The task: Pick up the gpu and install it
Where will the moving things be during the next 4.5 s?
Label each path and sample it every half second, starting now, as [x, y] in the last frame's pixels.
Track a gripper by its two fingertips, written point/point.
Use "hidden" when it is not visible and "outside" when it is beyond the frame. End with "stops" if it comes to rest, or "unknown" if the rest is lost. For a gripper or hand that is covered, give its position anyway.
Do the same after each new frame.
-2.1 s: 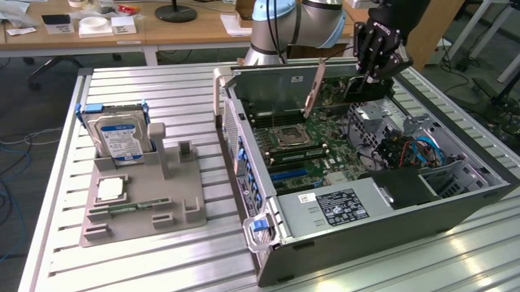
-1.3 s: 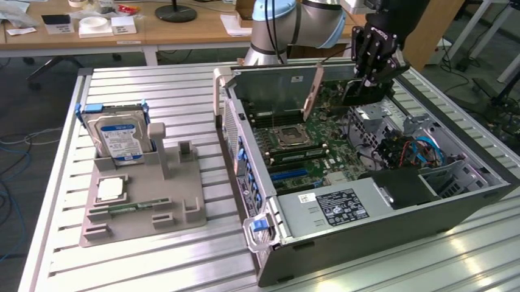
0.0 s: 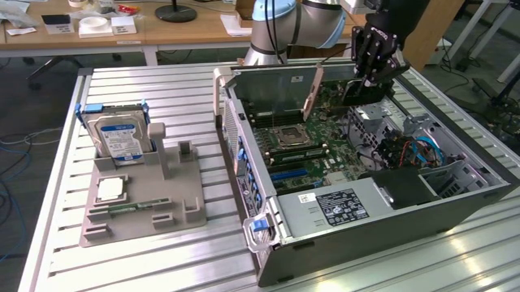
green graphics card: [347, 93] [341, 94] [334, 96] [333, 98] [331, 101] [330, 107] [328, 110] [327, 111] stops
gripper: [356, 87]/[361, 93] [354, 88]/[359, 93] [344, 90]/[348, 96] [343, 92]/[347, 97] [342, 95]/[346, 101] [340, 100]/[344, 106] [339, 105]/[343, 111] [338, 108]/[342, 114] stops

